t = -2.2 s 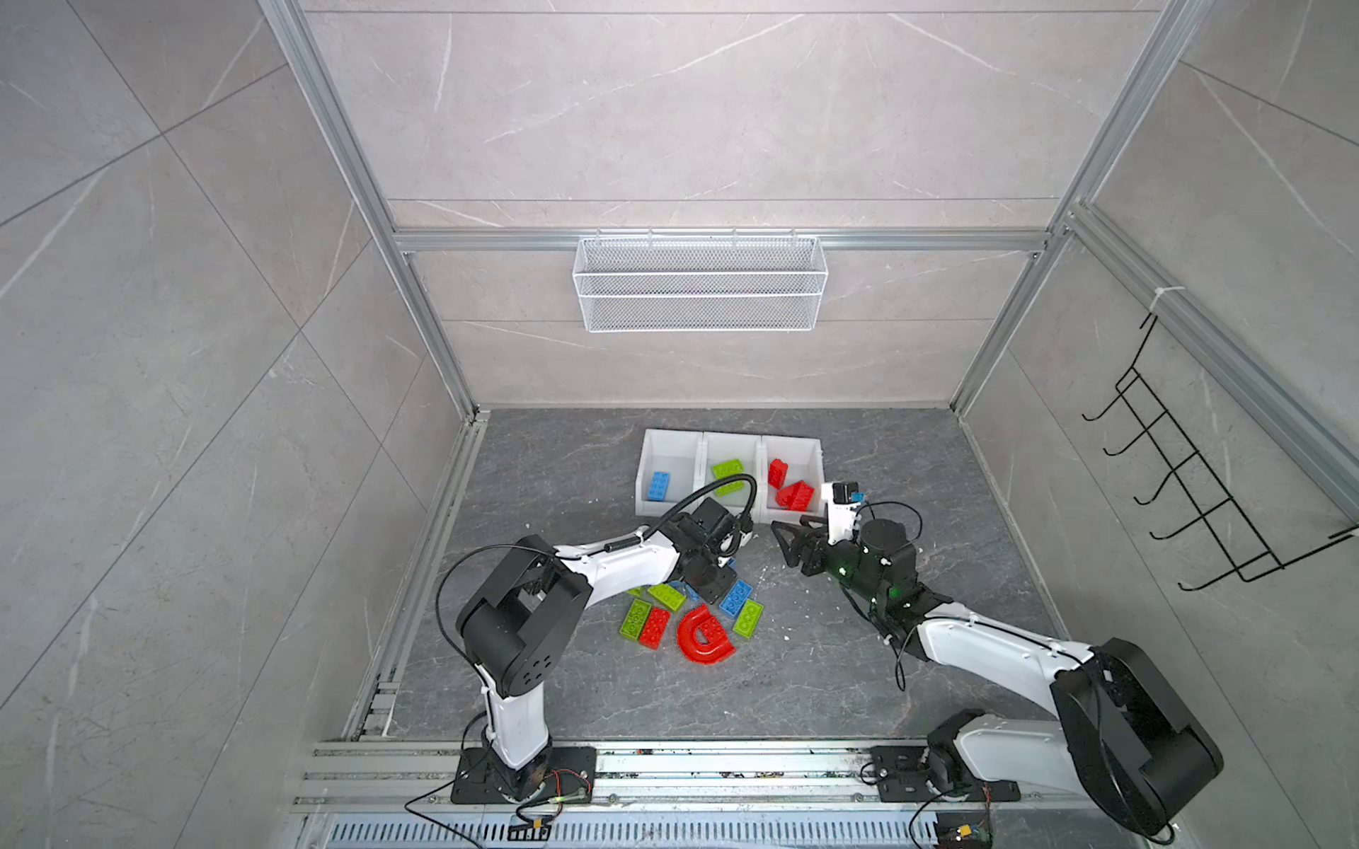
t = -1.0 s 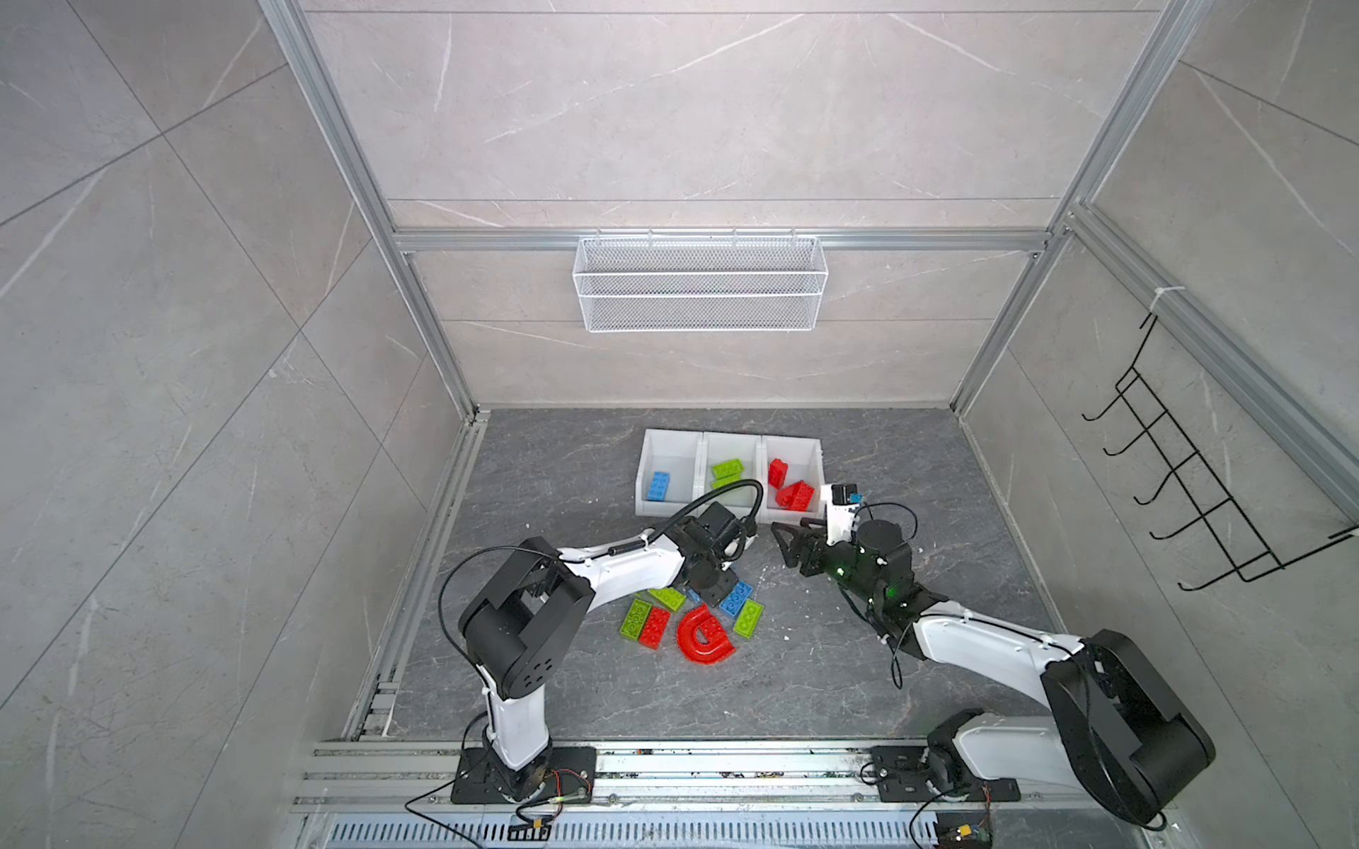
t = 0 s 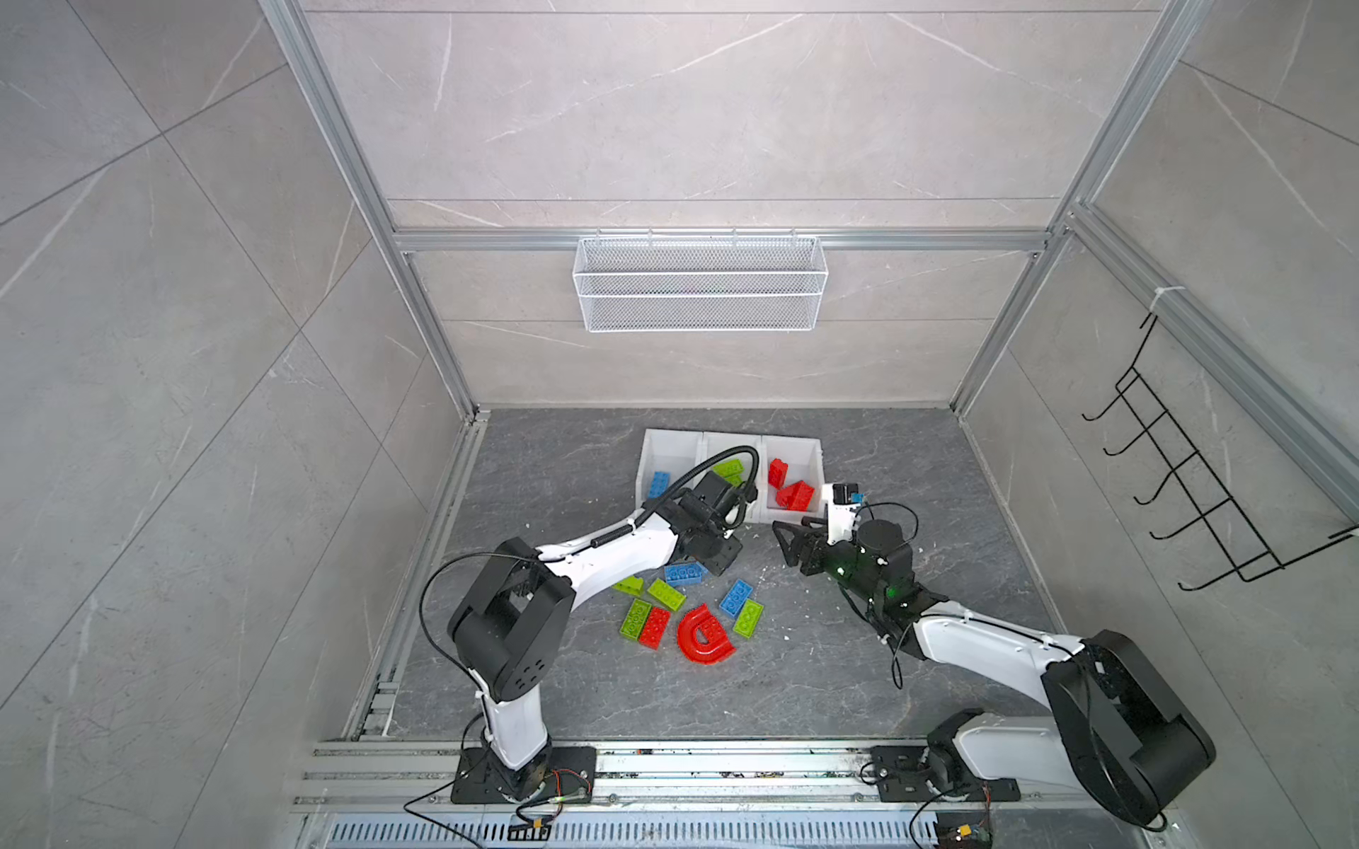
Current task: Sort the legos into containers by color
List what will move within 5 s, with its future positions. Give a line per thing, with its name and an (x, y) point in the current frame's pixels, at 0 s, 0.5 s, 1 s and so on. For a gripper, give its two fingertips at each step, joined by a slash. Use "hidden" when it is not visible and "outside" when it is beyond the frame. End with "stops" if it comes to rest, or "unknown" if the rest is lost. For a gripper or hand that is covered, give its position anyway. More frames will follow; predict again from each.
small blue lego brick: hidden (760, 575) (760, 575) hidden hidden hidden hidden hidden hidden hidden (680, 480)
left gripper: (720, 573)/(741, 548) (741, 568)/(762, 542) (752, 579)/(773, 552) (758, 586)/(780, 570) (761, 590)/(784, 590) (762, 592)/(783, 597) (761, 592)/(779, 596) (718, 546)/(736, 549) (674, 489)/(693, 491) (676, 479)/(697, 481) (685, 512)/(711, 515)
right gripper: (775, 524)/(788, 565) (781, 519)/(795, 561) (786, 517)/(799, 560) (797, 516)/(808, 562) (813, 517)/(819, 564) (822, 515)/(825, 563) (824, 515)/(826, 562) (818, 518)/(822, 564) (810, 520)/(816, 567) stops

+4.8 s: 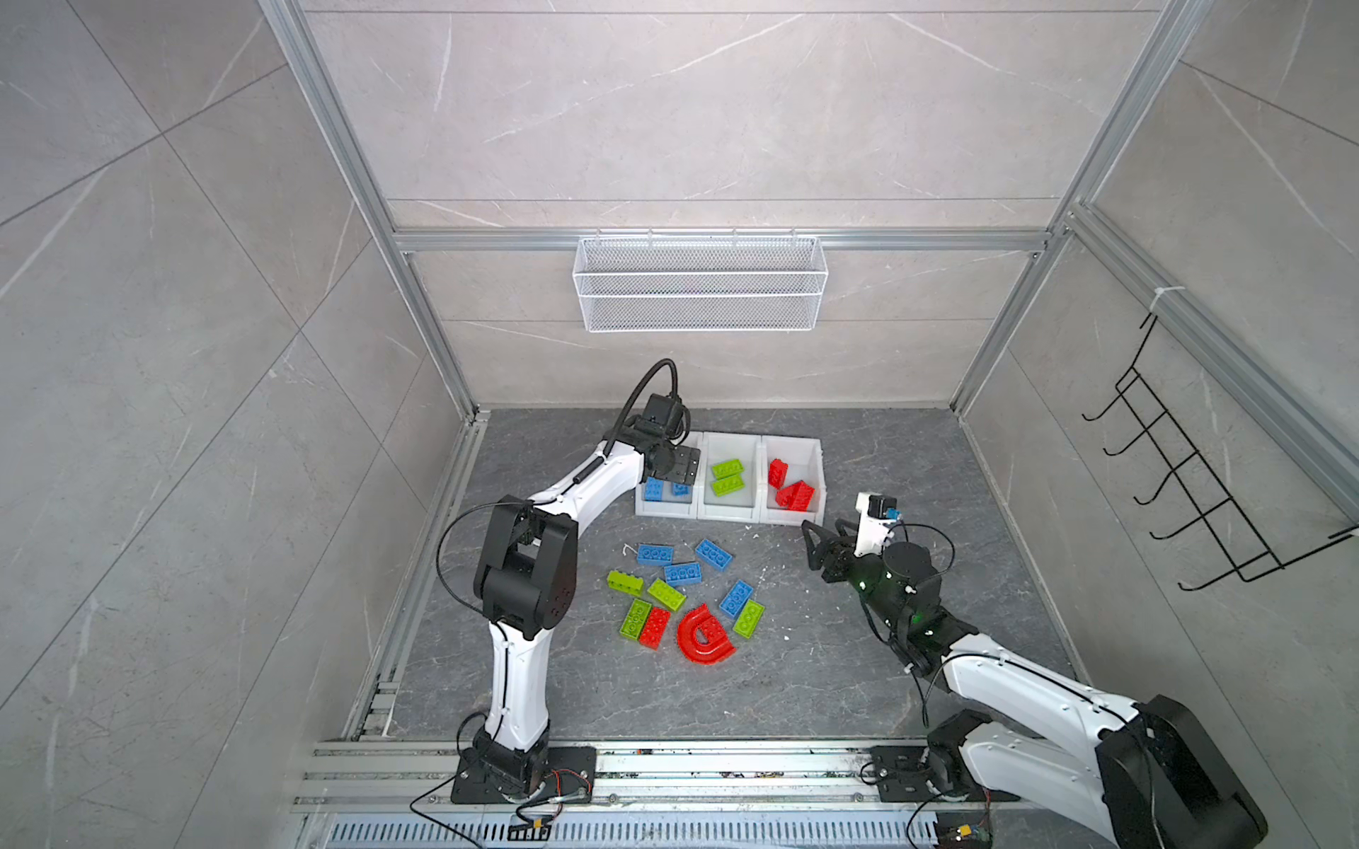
left gripper: (669, 482)/(694, 484) (708, 554)/(734, 558) (727, 583)/(755, 585) (736, 573)/(763, 575) (730, 570)/(756, 574) (727, 567)/(745, 569) (713, 576)/(730, 578) (700, 553)/(717, 556) (675, 501)/(693, 503) (666, 499)/(689, 501) (680, 560)/(705, 564)

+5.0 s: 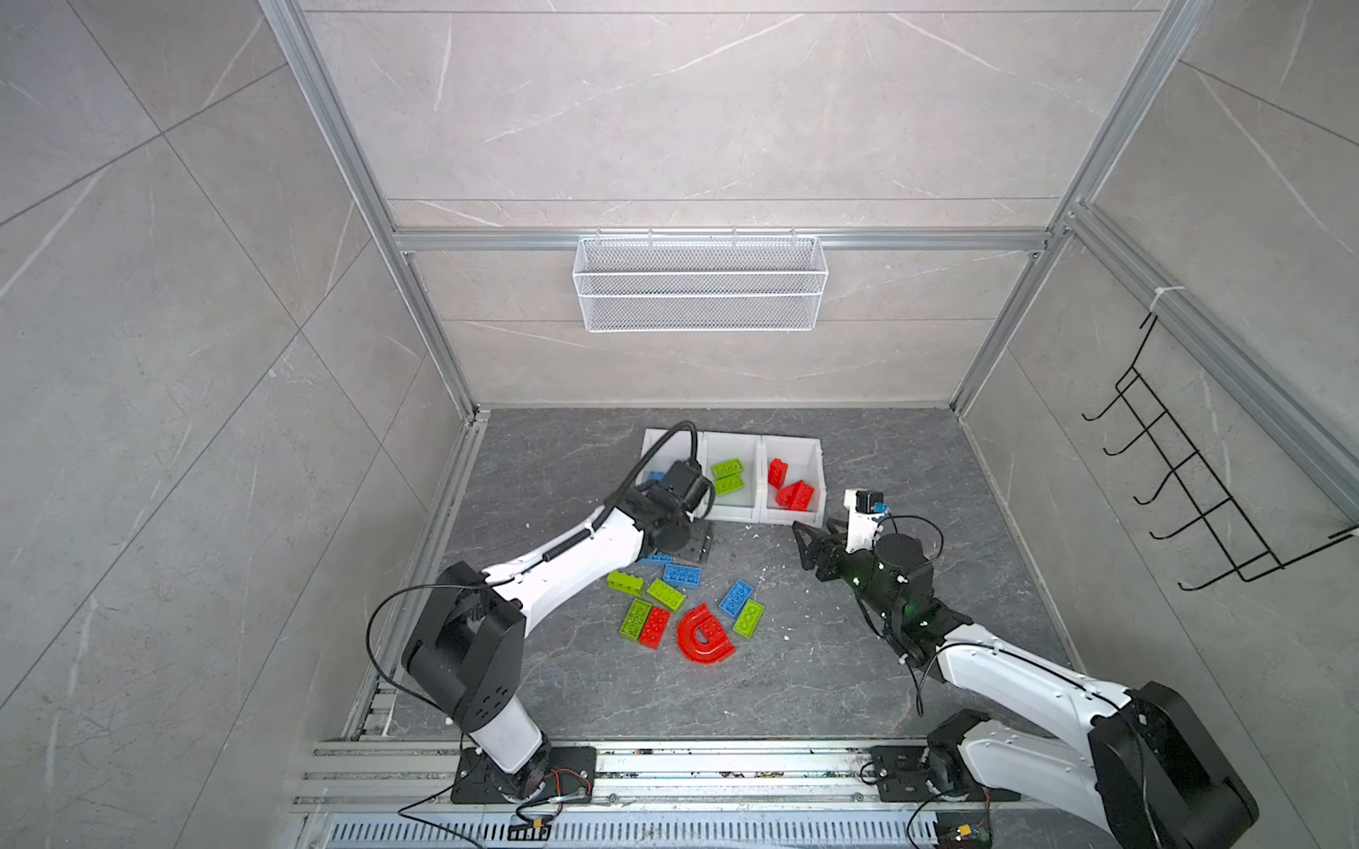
blue lego brick: (682, 573) hidden hidden hidden hidden hidden hidden hidden (669, 484) hidden (667, 484)
left gripper: (679, 558)/(705, 562) (686, 587)/(711, 591) (685, 593)/(710, 598) (686, 589)/(707, 593) (702, 596)/(720, 600) (704, 595)/(721, 600) (698, 560)/(715, 564) (669, 463)/(687, 466) (671, 469)/(696, 473) (653, 523)/(679, 527) (664, 564)/(689, 568)

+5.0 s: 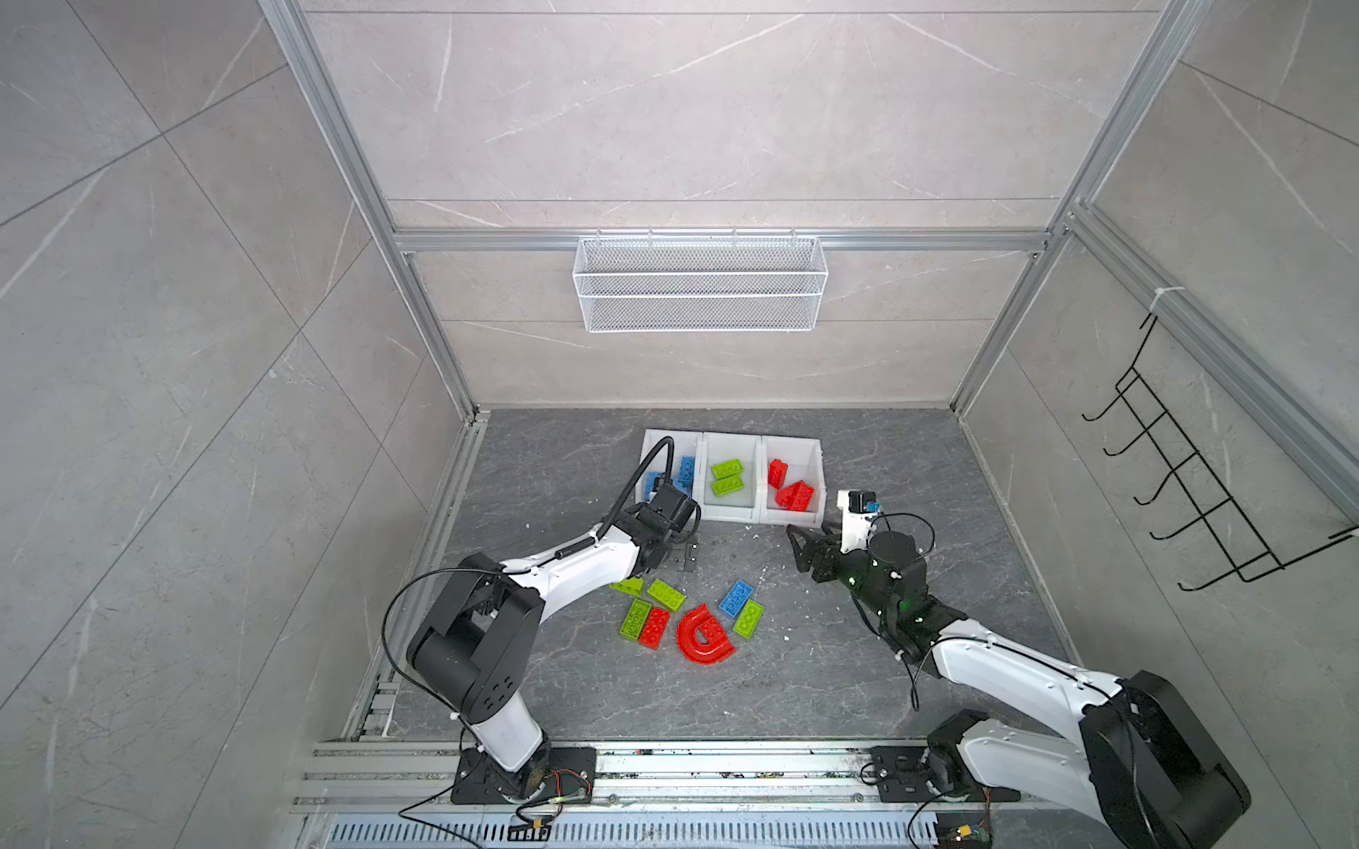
left gripper: (665, 567)/(690, 571) (673, 569)/(699, 573) (675, 566)/(693, 570) (672, 542)/(689, 546) (667, 478)/(684, 480) (668, 474)/(687, 477) (667, 475)/(691, 479) (655, 511)/(674, 502) (644, 577)/(650, 546) stops
right gripper: (788, 526)/(801, 569) (788, 526)/(801, 569) (788, 526)/(801, 569) (788, 526)/(801, 569) (788, 526)/(801, 569) (787, 526)/(800, 569) (786, 526)/(799, 569) (776, 527)/(791, 570) (752, 540)/(770, 579) (713, 571)/(736, 598) (721, 581)/(740, 606)

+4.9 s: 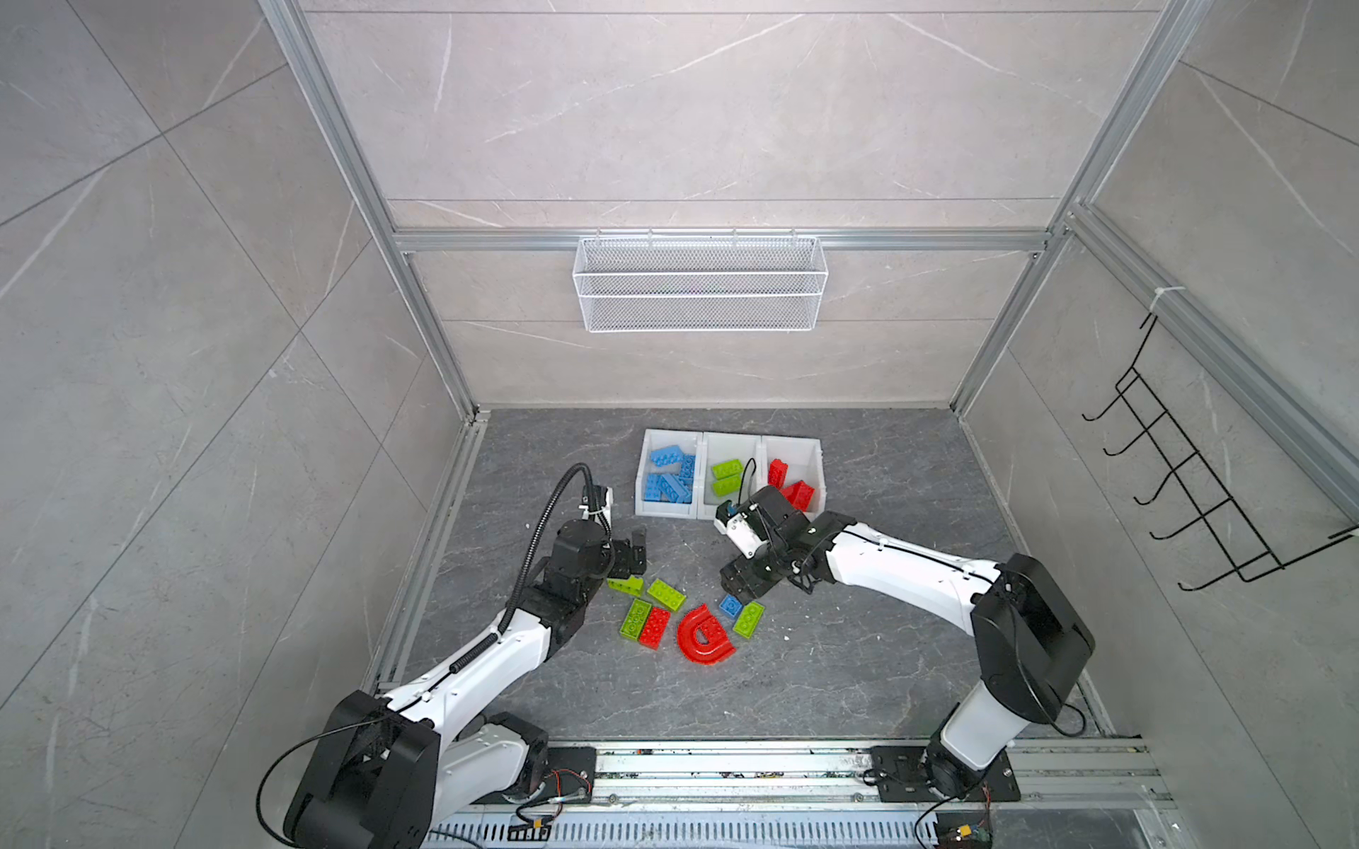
blue lego brick: (735, 599) hidden hidden hidden hidden hidden hidden (675, 480) stops
right gripper: (722, 577)/(741, 603) (715, 596)/(738, 620) (710, 610)/(735, 633) (716, 601)/(736, 622) (713, 570)/(730, 590) (671, 504)/(686, 525) (656, 472)/(672, 496) (706, 508)/(723, 538) (739, 586)/(755, 619) (734, 624)/(749, 658) (727, 620)/(741, 654)

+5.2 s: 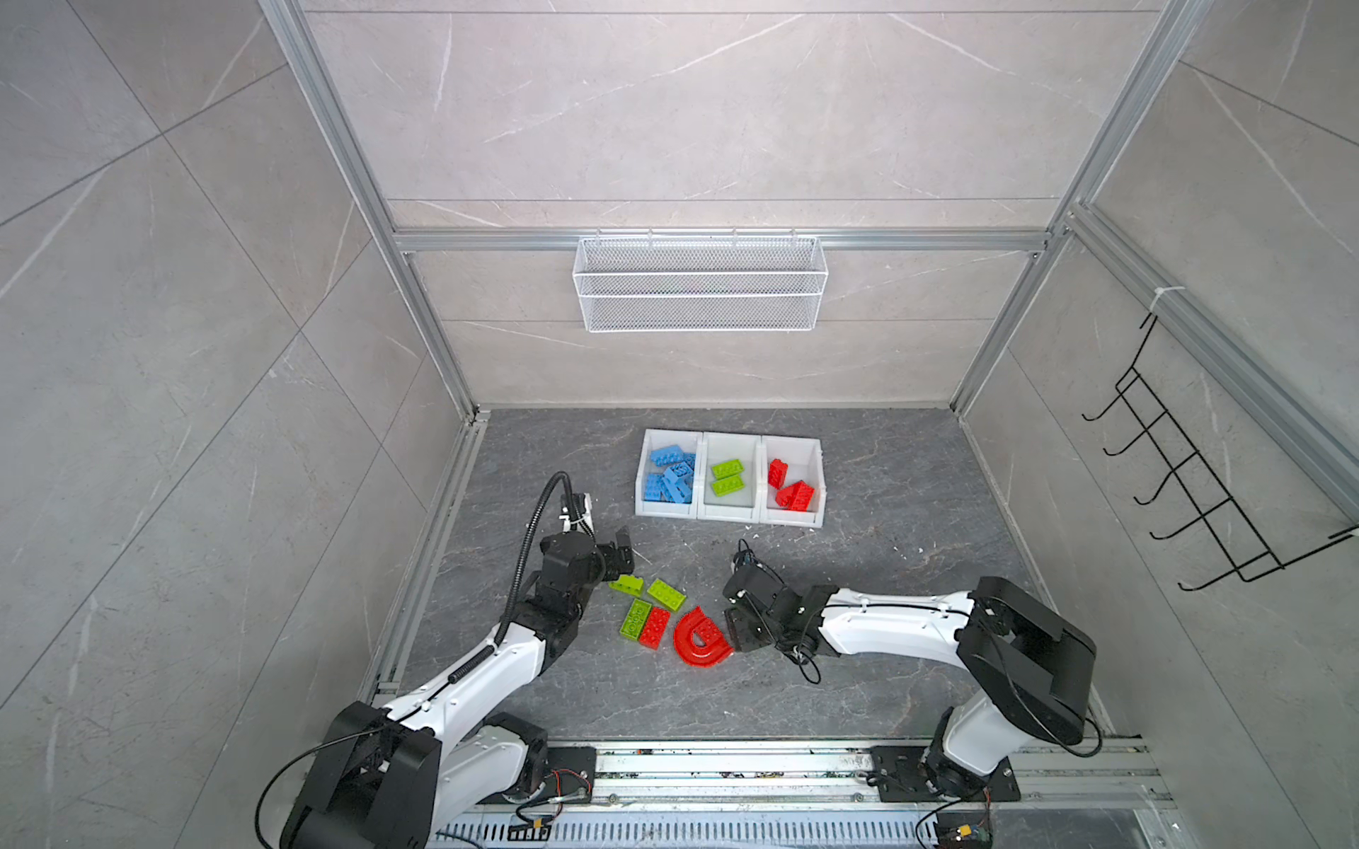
green lego brick: hidden hidden hidden (745, 530) (736, 466) (733, 466) (737, 487) stops
right gripper: (726, 618)/(739, 652) (737, 628)/(750, 657) (747, 621)/(759, 649) (741, 551)/(751, 581) (730, 485)/(739, 513) (729, 473)/(739, 502) (727, 507)/(741, 536) (712, 558)/(730, 586) (698, 610)/(720, 636) (696, 630)/(717, 654) (701, 630)/(720, 652)

